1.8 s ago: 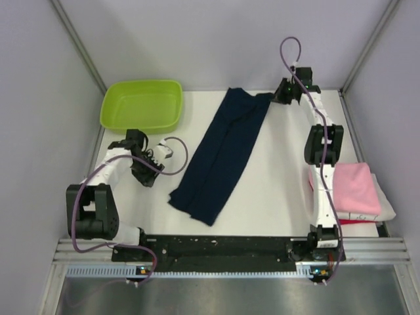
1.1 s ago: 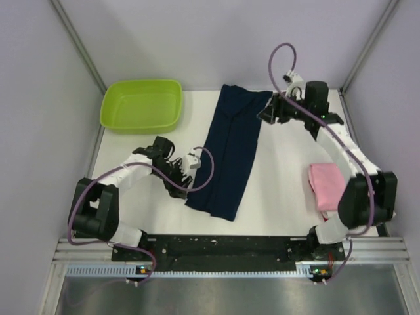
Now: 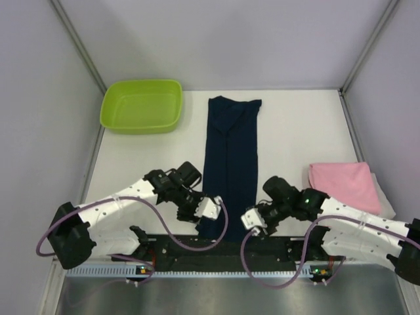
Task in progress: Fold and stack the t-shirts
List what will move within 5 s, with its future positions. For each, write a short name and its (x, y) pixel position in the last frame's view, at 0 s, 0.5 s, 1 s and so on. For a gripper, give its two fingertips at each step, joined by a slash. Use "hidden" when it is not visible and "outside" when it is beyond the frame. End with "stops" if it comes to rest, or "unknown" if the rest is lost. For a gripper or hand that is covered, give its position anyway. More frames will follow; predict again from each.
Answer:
navy t-shirt: (230, 169) (230, 169) (231, 168) (231, 152) (231, 143) (230, 140) stops
robot's left gripper: (203, 210)/(197, 224) (211, 219)/(202, 234) (210, 221)/(210, 221) (213, 183)/(213, 183) (213, 146)/(213, 146) (211, 144)/(212, 145) (197, 108)/(206, 116) (203, 161)/(204, 177) (201, 167)/(202, 181) (201, 174)/(201, 174) (200, 177)/(200, 177)
robot's right gripper: (254, 233)/(247, 220) (251, 240)/(243, 230) (248, 232)/(248, 231) (245, 186)/(245, 186) (247, 151)/(247, 151) (248, 141)/(248, 141) (252, 116)/(258, 112) (257, 145)/(266, 147) (248, 144)/(254, 145) (253, 139)/(253, 139) (254, 139)/(265, 140)

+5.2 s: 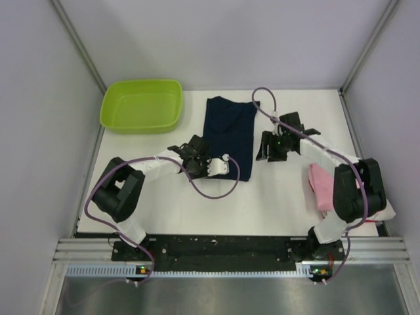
navy t-shirt: (228, 139) (227, 142) (226, 154) (226, 161) stops
robot's left gripper: (200, 177)/(200, 177) (199, 178)/(199, 178) (194, 195)/(194, 196) (186, 173)/(190, 184) (197, 158)/(203, 168) (200, 163)/(200, 163) (203, 150)/(204, 151) (192, 137)/(200, 149) (204, 186)/(203, 202) (206, 189)/(205, 202) (205, 195)/(205, 195)
robot's right gripper: (257, 159)/(267, 161) (248, 180)/(248, 180) (257, 192)/(257, 192) (256, 181)/(264, 181) (242, 145)/(249, 144) (245, 150)/(245, 150) (250, 145)/(250, 145) (243, 138)/(250, 137) (216, 146)/(218, 142) (219, 154)/(219, 153) (219, 140)/(219, 140)

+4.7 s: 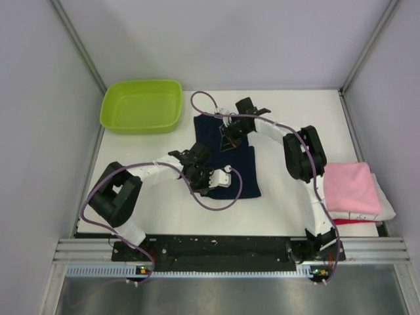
navy t-shirt: (226, 157) (224, 160) (223, 161) (223, 161) (223, 160) (222, 158) (222, 156) (222, 156) (222, 156) (222, 159) (226, 173)
robot's left gripper: (206, 194)/(206, 194) (203, 195)/(203, 198) (201, 169)/(203, 178) (199, 154)/(207, 161) (203, 157)/(203, 157) (195, 157)/(195, 157) (190, 144)/(195, 149) (193, 150)/(198, 161) (198, 188)/(200, 203) (197, 195)/(197, 195) (190, 197)/(190, 197)
robot's right gripper: (220, 151)/(220, 150) (218, 141)/(221, 138) (246, 135)/(254, 133) (245, 148)/(252, 148) (247, 152)/(247, 152) (244, 145)/(244, 145) (242, 143)/(248, 142) (251, 164)/(257, 150) (251, 197)/(248, 182) (251, 194)/(251, 193) (256, 200)/(256, 199)

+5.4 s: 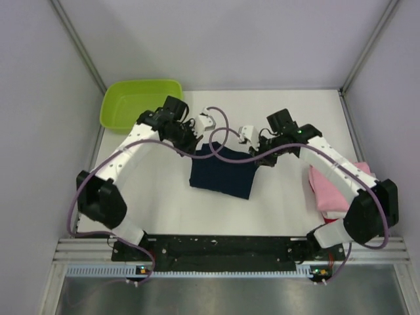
navy t-shirt: (224, 171) (225, 166) (226, 164) (226, 164) (225, 166) (224, 167) (224, 167) (227, 167) (260, 170) (306, 176) (327, 168)
robot's left gripper: (193, 154)/(193, 154) (203, 144)/(203, 144) (195, 138)/(201, 143) (197, 123)/(201, 127) (207, 174)/(207, 175) (199, 177)/(202, 181) (200, 175)/(203, 178) (197, 172)/(203, 179) (183, 145)/(196, 159) stops
robot's right gripper: (257, 164)/(257, 163) (258, 155)/(258, 155) (261, 154)/(265, 151) (261, 137)/(267, 134) (240, 178)/(241, 178) (251, 179)/(256, 180) (244, 167)/(251, 170) (248, 167)/(248, 167) (279, 163)/(279, 163) (323, 163)/(324, 163) (345, 153)/(346, 153)

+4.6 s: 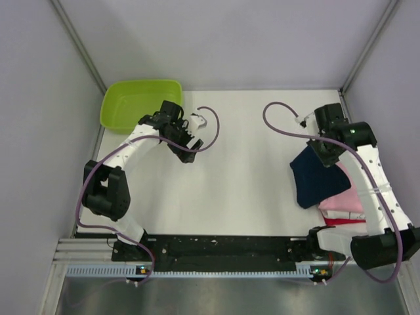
navy t-shirt: (319, 177) (330, 168) (337, 176) (342, 182) (355, 179) (359, 183) stops
robot's left gripper: (181, 146)/(193, 161) (181, 146)/(194, 161) (183, 147)/(195, 162) (185, 145)/(196, 160) (184, 146)/(196, 161) (184, 148)/(195, 162) (182, 148)/(194, 163) (167, 152)/(182, 165) (146, 150)/(167, 154) stops
robot's right gripper: (331, 161)/(332, 161) (349, 152)/(350, 151) (360, 167)/(360, 166) (376, 183)/(376, 182) (385, 179)/(386, 178) (388, 157)/(408, 135) (325, 136)/(346, 134) (286, 144)/(308, 144) (284, 140)/(307, 138) (284, 147)/(307, 144) (285, 148)/(308, 145)

